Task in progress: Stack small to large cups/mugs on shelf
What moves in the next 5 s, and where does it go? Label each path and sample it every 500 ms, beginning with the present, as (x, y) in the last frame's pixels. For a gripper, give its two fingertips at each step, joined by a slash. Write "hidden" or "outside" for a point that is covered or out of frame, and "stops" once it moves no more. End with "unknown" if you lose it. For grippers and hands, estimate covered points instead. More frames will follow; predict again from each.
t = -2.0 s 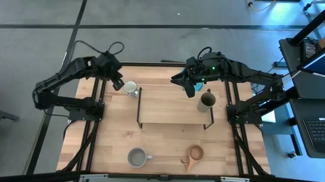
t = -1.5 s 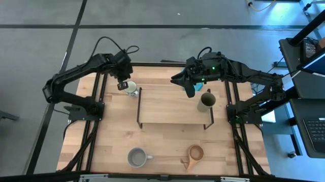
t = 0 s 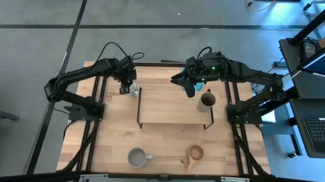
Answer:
white patterned mug: (131, 89) (131, 89) (131, 89) (132, 89) (132, 89) (128, 87) (126, 83) (133, 75) (146, 85) (154, 90) (162, 96)
robot's left gripper: (131, 80)/(131, 85) (131, 80)/(131, 84) (131, 81)/(131, 85) (132, 81)/(132, 84) (132, 83)/(132, 83) (128, 83)/(128, 84) (125, 74)/(125, 74) (129, 65)/(129, 65) (144, 79)/(144, 79) (155, 86)/(155, 86) (162, 87)/(162, 87)
robot's right gripper: (170, 81)/(171, 78) (170, 81)/(171, 78) (170, 81)/(171, 78) (170, 81)/(171, 78) (170, 81)/(171, 78) (170, 81)/(171, 78) (170, 81)/(171, 78) (171, 81)/(172, 78) (179, 63)/(181, 61) (172, 62)/(172, 59) (201, 69)/(202, 65)

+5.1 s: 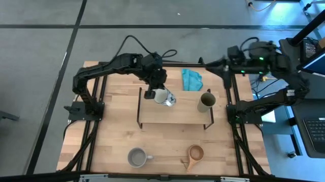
white patterned mug: (164, 97) (164, 99) (165, 101) (164, 100) (162, 99) (162, 98) (159, 99) (159, 99) (159, 99) (159, 100) (157, 101)
robot's left gripper: (164, 88)/(164, 88) (167, 92)/(167, 92) (165, 93)/(165, 93) (165, 93)/(165, 93) (163, 91)/(163, 92) (163, 90)/(163, 90) (160, 90)/(160, 90) (160, 91)/(160, 91) (160, 91)/(160, 91) (160, 92)/(159, 92) (158, 93)/(157, 93)
robot's right gripper: (206, 69)/(207, 65) (218, 72)/(219, 69) (211, 76)/(212, 73) (211, 60)/(211, 58) (193, 56)/(195, 54) (181, 70)/(181, 69) (179, 79)/(179, 79) (175, 93)/(175, 93) (173, 98)/(173, 98) (171, 101)/(171, 101) (171, 101)/(171, 101)

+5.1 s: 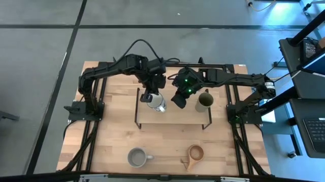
robot's left gripper: (158, 94)/(158, 94) (158, 94)/(158, 94) (159, 95)/(159, 95) (160, 94)/(160, 95) (160, 95)/(160, 96) (162, 94)/(162, 96) (162, 93)/(161, 94) (161, 91)/(161, 93) (153, 86)/(153, 88) (148, 91)/(148, 92) (148, 96)/(148, 97)
robot's right gripper: (171, 100)/(171, 100) (168, 103)/(168, 103) (167, 104)/(167, 104) (166, 105)/(166, 105) (165, 108)/(165, 108) (167, 110)/(167, 109) (168, 110)/(168, 109) (169, 107)/(169, 107) (170, 102)/(170, 102) (170, 99)/(170, 99) (171, 95)/(171, 95)

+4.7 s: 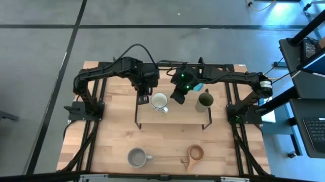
white patterned mug: (159, 102) (159, 102) (160, 102) (163, 101) (168, 102) (171, 103) (172, 103) (174, 104) (178, 103) stops
robot's left gripper: (147, 94)/(147, 95) (146, 98)/(146, 99) (150, 103)/(151, 104) (154, 100)/(155, 101) (159, 102)/(160, 103) (164, 103)/(164, 104) (164, 107)/(165, 108) (166, 107)/(167, 108) (169, 107)/(169, 108) (168, 104)/(168, 105) (171, 105)/(171, 106)
robot's right gripper: (170, 97)/(170, 97) (171, 93)/(171, 93) (172, 91)/(172, 91) (172, 91)/(172, 91) (177, 83)/(177, 83) (186, 77)/(187, 77) (188, 78)/(189, 78) stops

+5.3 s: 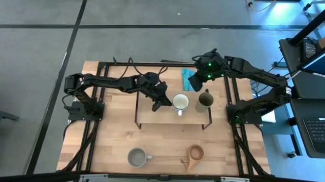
robot's left gripper: (172, 104)/(172, 105) (172, 106)/(172, 106) (165, 107)/(165, 107) (168, 97)/(168, 98) (165, 92)/(165, 93) (166, 90)/(166, 91) (165, 91)/(166, 92) (165, 90)/(165, 91) (164, 89)/(164, 90) (163, 91)/(163, 91) (163, 92)/(163, 93)
robot's right gripper: (188, 79)/(188, 79) (188, 79)/(188, 79) (188, 80)/(188, 80) (187, 85)/(187, 84) (188, 94)/(188, 94) (184, 86)/(184, 85) (181, 85)/(181, 85) (180, 90)/(180, 90) (181, 86)/(181, 85) (179, 98)/(179, 98) (180, 100)/(179, 100)

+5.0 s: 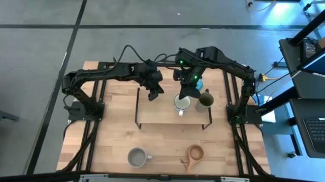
robot's left gripper: (163, 92)/(163, 93) (165, 95)/(165, 96) (165, 95)/(165, 96) (165, 95)/(165, 96) (165, 95)/(165, 96) (165, 95)/(165, 96) (165, 94)/(165, 95) (166, 94)/(166, 95) (167, 94)/(167, 95) (167, 97)/(167, 98) (172, 102)/(172, 103)
robot's right gripper: (180, 100)/(179, 100) (181, 92)/(181, 92) (181, 94)/(181, 90) (181, 96)/(181, 92) (181, 96)/(181, 92) (184, 95)/(185, 91) (187, 97)/(188, 93) (183, 98)/(184, 94) (182, 99)/(182, 95) (184, 99)/(184, 96) (187, 99)/(187, 98)

